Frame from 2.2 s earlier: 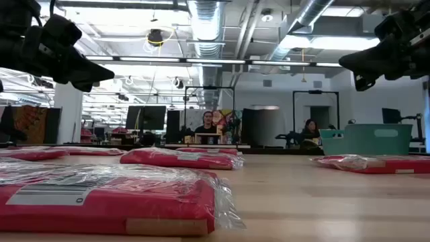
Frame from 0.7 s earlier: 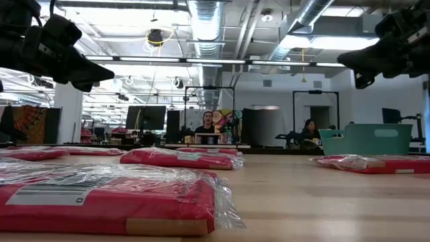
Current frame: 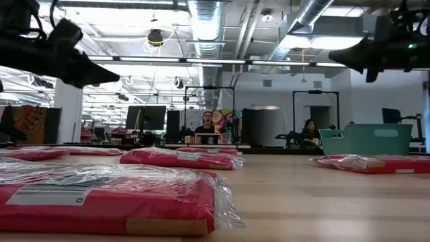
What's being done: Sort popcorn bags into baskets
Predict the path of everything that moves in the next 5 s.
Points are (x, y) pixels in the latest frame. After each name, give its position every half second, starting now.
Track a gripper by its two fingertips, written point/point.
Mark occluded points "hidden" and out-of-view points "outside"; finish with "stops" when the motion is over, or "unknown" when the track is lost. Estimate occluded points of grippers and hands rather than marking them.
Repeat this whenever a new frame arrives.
robot's left gripper: (119, 77)/(119, 77) (114, 78)/(114, 78) (120, 77)/(120, 77) (136, 70)/(139, 67) (150, 78)/(149, 74) (158, 79)/(156, 74) (168, 67)/(175, 68) (170, 66)/(176, 68) (180, 61)/(185, 59) (181, 57)/(185, 54) (180, 57)/(184, 54)
robot's right gripper: (328, 57)/(329, 59) (328, 78)/(330, 80) (315, 77)/(315, 80) (293, 73)/(293, 78) (269, 105)/(275, 110) (363, 113)/(358, 120) outside outside outside outside outside

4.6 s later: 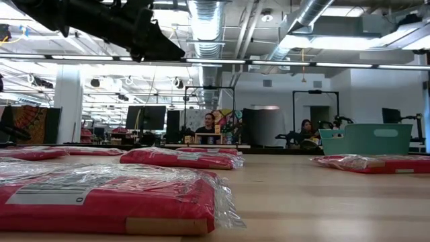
red popcorn bag: hidden hidden hidden (364, 8) (319, 7) (309, 15) (291, 47) (283, 63) (279, 64) (299, 66) (335, 78)
robot's left gripper: (181, 57)/(184, 55) (180, 57)/(184, 54) (191, 46)/(187, 39) (240, 44)/(233, 33) (271, 31)/(264, 17) (274, 32)/(273, 31) (253, 67)/(253, 66) (247, 77)/(247, 77) (244, 80)/(244, 80) (218, 58)/(221, 58) (212, 71)/(216, 70)
robot's right gripper: outside outside outside outside outside outside outside (284, 9)/(278, 30) (276, 38)/(275, 39) (300, 43)/(301, 43) (336, 59)/(337, 59)

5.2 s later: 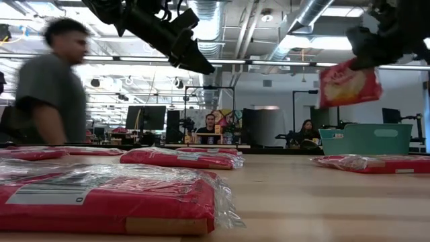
red popcorn bag: (349, 83) (370, 109) (373, 122) (369, 126) (373, 131) (375, 135) (378, 138) (382, 138) hidden hidden hidden
robot's left gripper: (211, 73)/(215, 72) (209, 76)/(213, 75) (209, 76)/(213, 75) (208, 76)/(212, 75) (205, 81)/(209, 80) (204, 81)/(209, 81) (204, 82)/(208, 81) (203, 84)/(207, 83) (203, 84)/(208, 82) (199, 89)/(204, 87) (204, 84)/(207, 80)
robot's right gripper: (351, 68)/(352, 68) (370, 91)/(371, 91) (375, 105)/(377, 105) (367, 110)/(368, 110) (371, 111)/(372, 111) (374, 120)/(376, 120) (375, 121)/(385, 121) (377, 104)/(387, 102) (366, 93)/(375, 92) (308, 98)/(313, 99) (357, 97)/(349, 104)

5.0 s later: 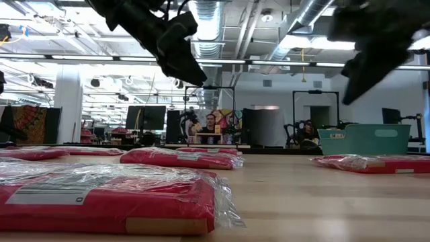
red popcorn bag: (378, 164) (378, 164) (381, 161) (317, 157) (297, 158) (281, 164) (293, 169) (293, 168) (284, 155) (282, 130) (279, 103)
robot's left gripper: (204, 84)/(207, 80) (203, 84)/(208, 79) (204, 83)/(209, 77) (207, 78)/(211, 72) (202, 82)/(205, 78) (201, 83)/(205, 79) (199, 85)/(202, 81) (196, 87)/(200, 83) (195, 88)/(199, 85) (206, 84)/(210, 77) (221, 110)/(227, 104)
robot's right gripper: (357, 97)/(349, 104) (389, 148)/(372, 146) (364, 171)/(362, 169) (286, 82)/(289, 87) (321, 130)/(324, 131) (314, 145)/(316, 152) (279, 115)/(279, 127) (292, 164)/(285, 166) (304, 177)/(303, 177) (294, 97)/(294, 97) (293, 76)/(293, 76)

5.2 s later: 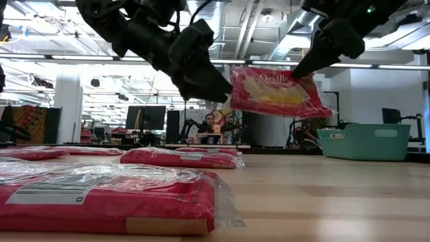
red popcorn bag: (277, 92) (274, 95) (262, 85) (262, 81) (262, 79) (272, 83) (310, 89) (363, 97) (373, 109) (374, 117) (375, 126)
robot's left gripper: (230, 100)/(233, 92) (232, 92)/(237, 81) (234, 89)/(238, 76) (236, 82)/(236, 81) (239, 72)/(239, 72) (237, 79)/(237, 79) (224, 102)/(225, 102) (220, 107)/(222, 108) (218, 110)/(219, 111) (215, 113)/(216, 114) (214, 115)/(215, 116)
robot's right gripper: (292, 76)/(292, 76) (293, 76)/(293, 76) (283, 65)/(283, 65) (281, 49)/(281, 51) (269, 36)/(264, 54) (260, 63)/(260, 65) (325, 70)/(325, 70) (361, 84)/(362, 83) (367, 97)/(368, 96) (369, 109)/(370, 109) (372, 118)/(373, 118)

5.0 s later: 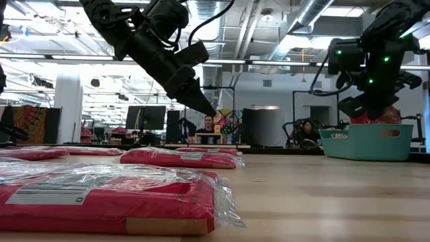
red popcorn bag: (375, 126) (377, 129) (383, 128) stops
robot's left gripper: (214, 115)/(215, 116) (213, 116)/(214, 117) (212, 117)/(213, 118) (212, 117)/(213, 118) (210, 115)/(212, 116) (199, 111)/(201, 113) (199, 112)/(201, 112) (189, 109)/(190, 110) (193, 106)/(195, 106) (192, 107)/(193, 107) (195, 103)/(197, 104)
robot's right gripper: (372, 118)/(373, 118) (374, 122)/(377, 120) (385, 119)/(389, 118) (378, 119)/(393, 112) (373, 110)/(385, 105) (326, 91)/(337, 89) (267, 92)/(274, 95) (245, 110)/(254, 114) (239, 118)/(247, 122) (220, 142)/(229, 143) (232, 158)/(234, 158)

